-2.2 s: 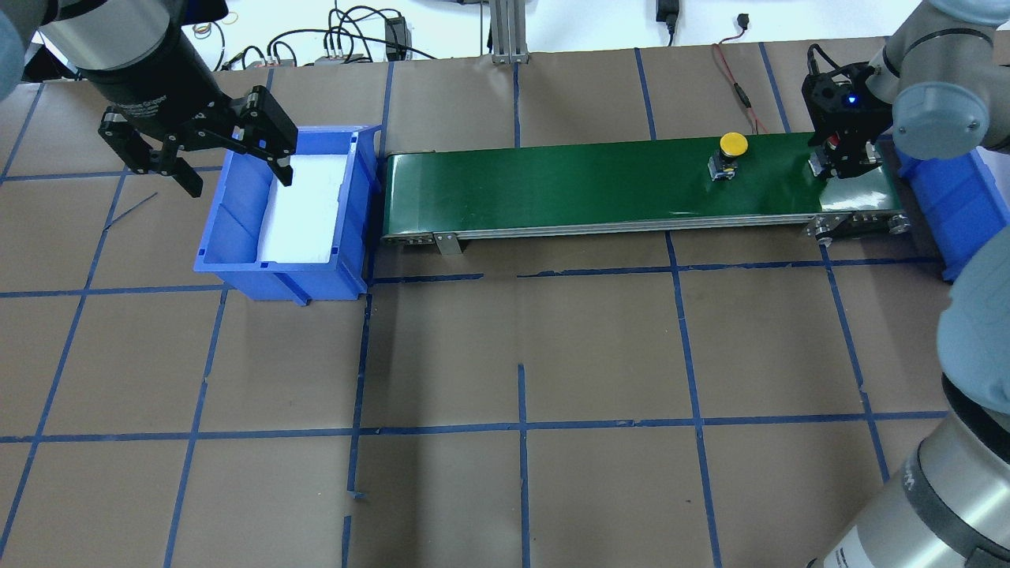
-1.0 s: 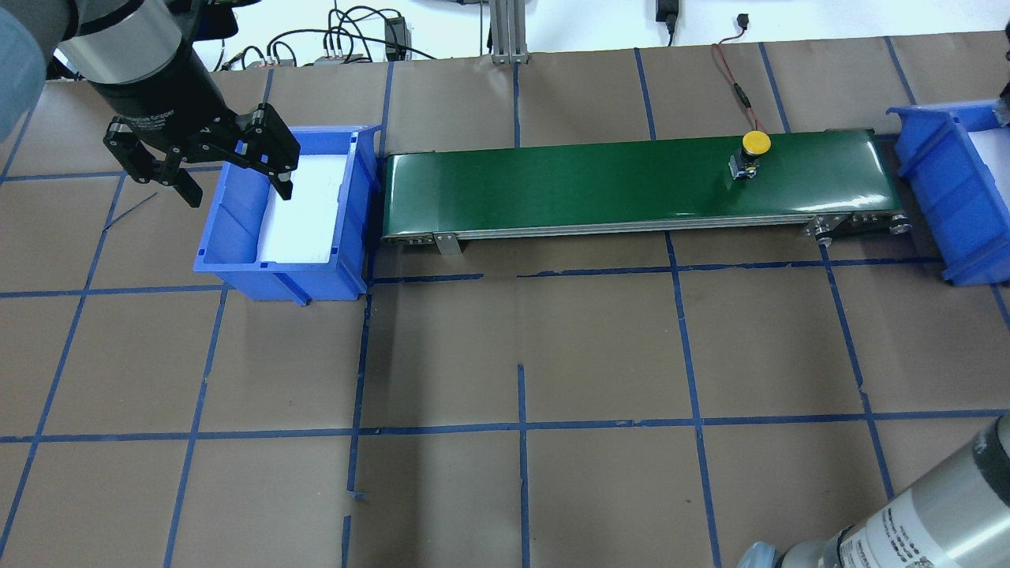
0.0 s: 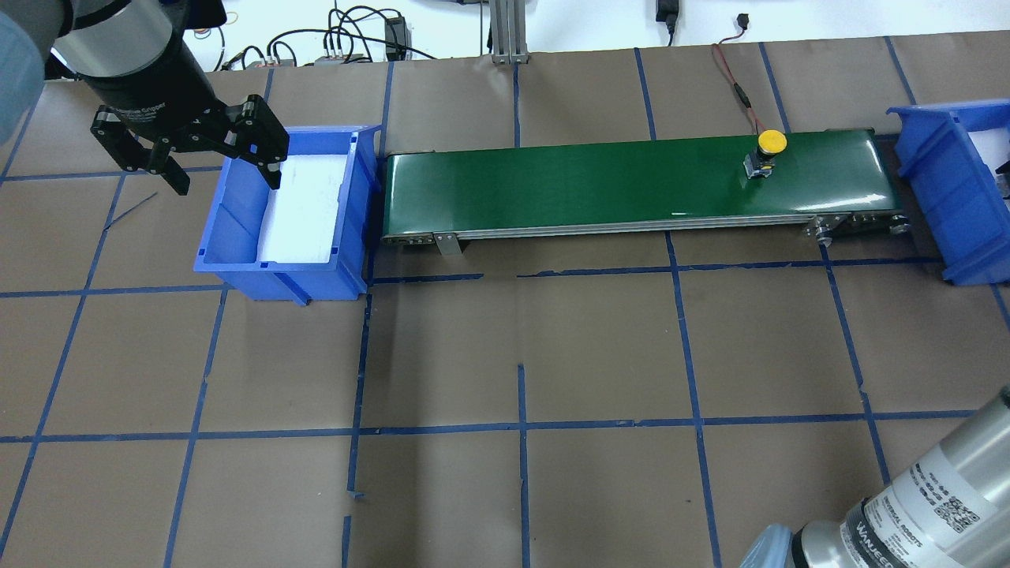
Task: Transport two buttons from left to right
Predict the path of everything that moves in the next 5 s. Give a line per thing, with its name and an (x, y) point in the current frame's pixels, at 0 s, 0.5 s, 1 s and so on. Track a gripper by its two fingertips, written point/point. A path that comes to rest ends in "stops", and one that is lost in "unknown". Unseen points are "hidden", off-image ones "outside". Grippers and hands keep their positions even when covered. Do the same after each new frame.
yellow push button: (765, 153) (773, 153) (780, 153) (787, 152) (797, 151) (807, 150) (814, 150) (821, 150) (825, 151) (832, 140) (920, 104)
robot's right gripper: outside/(1005, 173) outside (967, 154)/(940, 105) (877, 161)/(854, 114) (847, 180)/(829, 133) (839, 174)/(823, 126) (834, 172)/(819, 124) (832, 174)/(817, 126) (831, 174)/(817, 129) (831, 161)/(824, 139) (907, 119)/(896, 96)

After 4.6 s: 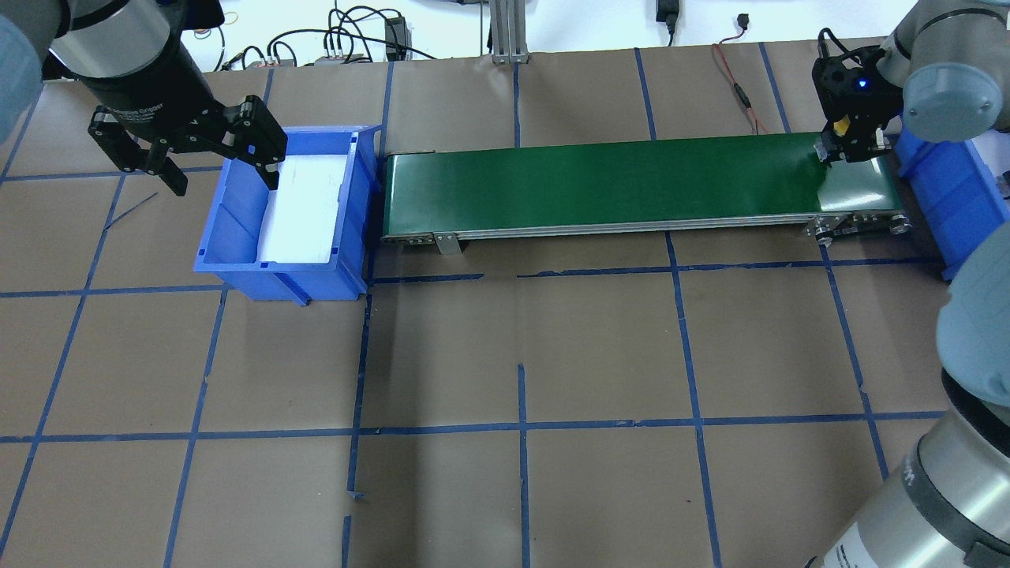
yellow push button: (833, 139) (933, 99) (964, 121) (986, 151) (1000, 170) stops
robot's left gripper: (188, 188)/(272, 183) (193, 192)/(277, 186) (190, 194)/(274, 189) (189, 194)/(273, 189) (183, 198)/(268, 192) (170, 205)/(255, 200) (181, 224)/(266, 220) (196, 240)/(278, 237) stops
robot's right gripper: (834, 158)/(827, 136) (926, 117)/(915, 94) outside/(1005, 124) (985, 189)/(973, 167) (989, 203)/(977, 181) outside outside outside (885, 193)/(916, 133) (745, 168)/(788, 110) (698, 147)/(763, 106)

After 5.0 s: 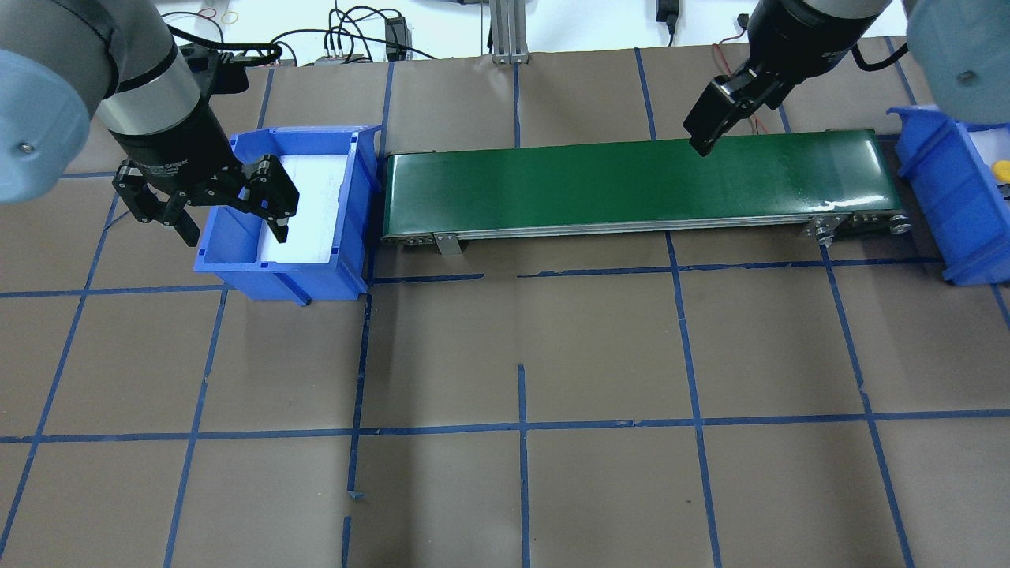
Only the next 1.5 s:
robot's right gripper: (699, 148)/(763, 106) (690, 139)/(772, 124) stops

